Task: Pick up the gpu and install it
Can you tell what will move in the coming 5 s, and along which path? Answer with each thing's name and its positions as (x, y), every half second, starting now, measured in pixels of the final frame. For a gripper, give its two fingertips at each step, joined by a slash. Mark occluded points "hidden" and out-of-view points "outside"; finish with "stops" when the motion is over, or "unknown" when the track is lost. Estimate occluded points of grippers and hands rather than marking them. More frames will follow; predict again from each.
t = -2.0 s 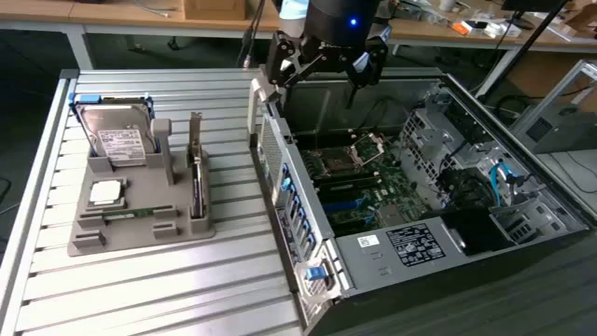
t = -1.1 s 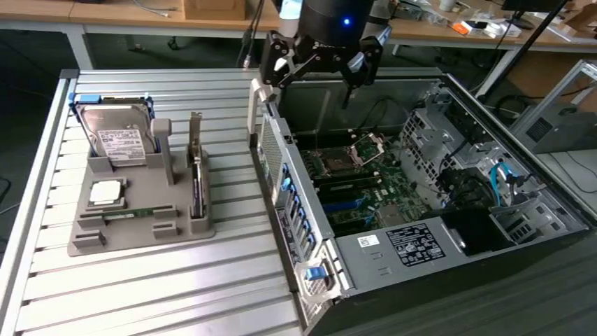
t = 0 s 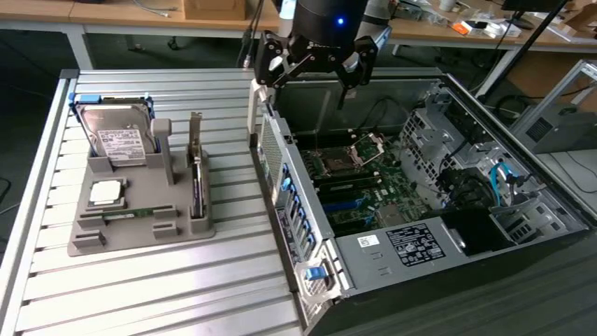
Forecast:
gripper: (333, 104)/(277, 105) (330, 104)/(273, 105) (327, 105)/(270, 105) (324, 105)/(267, 105) (322, 105)/(264, 105) (319, 105)/(261, 105) (316, 105)/(258, 106) (314, 105)/(255, 106) (311, 105)/(252, 106) (308, 105)/(249, 106) (306, 106)/(247, 106)

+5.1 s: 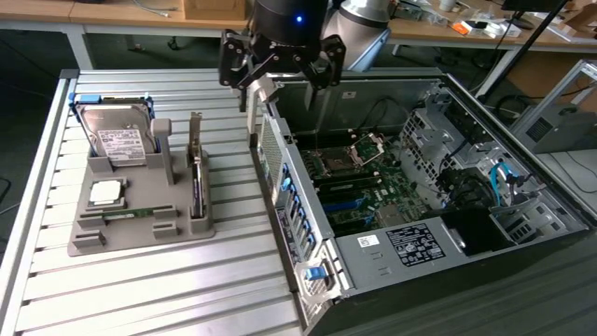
gripper: (305, 106)/(246, 106) (303, 106)/(243, 106) (301, 106)/(242, 106) (299, 107)/(242, 107) (288, 110)/(246, 111) (276, 113)/(249, 113) (265, 114)/(246, 114) (254, 115)/(241, 115) (241, 115)/(241, 115) (233, 116)/(232, 116) (224, 117)/(223, 117)

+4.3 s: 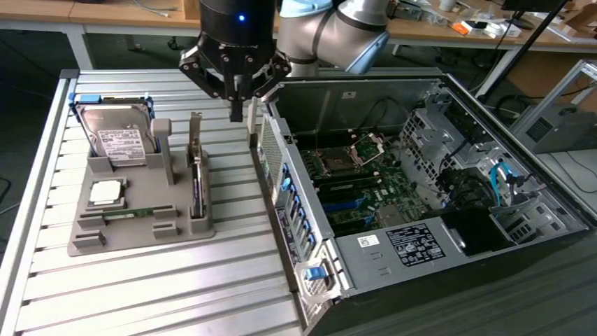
gripper: (236, 116)/(236, 116) (227, 116)/(227, 116) (219, 117)/(219, 117) (212, 117)/(212, 117) (209, 118)/(209, 118) (209, 117)/(209, 117) (209, 117)/(209, 118) (213, 118)/(205, 118) (219, 117)/(199, 118) stops

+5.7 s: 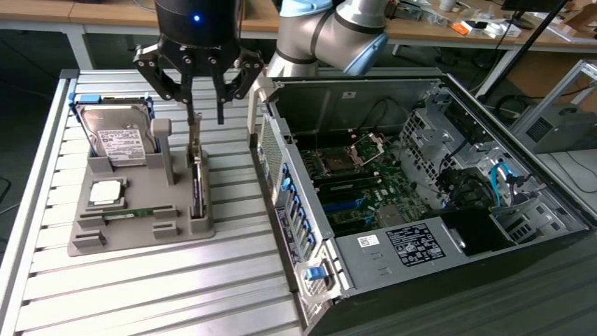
gripper: (219, 118)/(193, 118) (217, 121)/(191, 121) (217, 125)/(192, 126) (217, 128)/(192, 129) (217, 131)/(192, 132) (216, 133)/(192, 133) (216, 134)/(192, 135) (216, 136)/(192, 137) stops

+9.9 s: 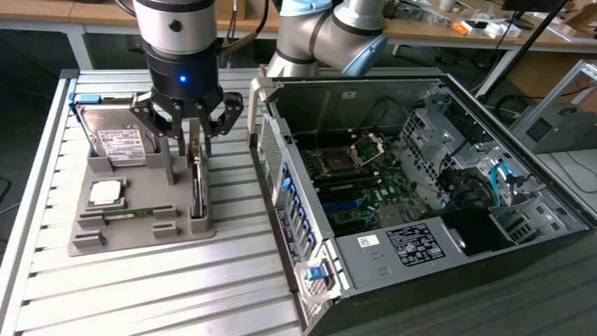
gripper: (207, 148)/(184, 149) (207, 150)/(184, 151) (207, 151)/(184, 152) (207, 152)/(184, 153) (207, 153)/(184, 155) (207, 155)/(185, 156) (207, 158)/(185, 159) (207, 160)/(185, 162) stops

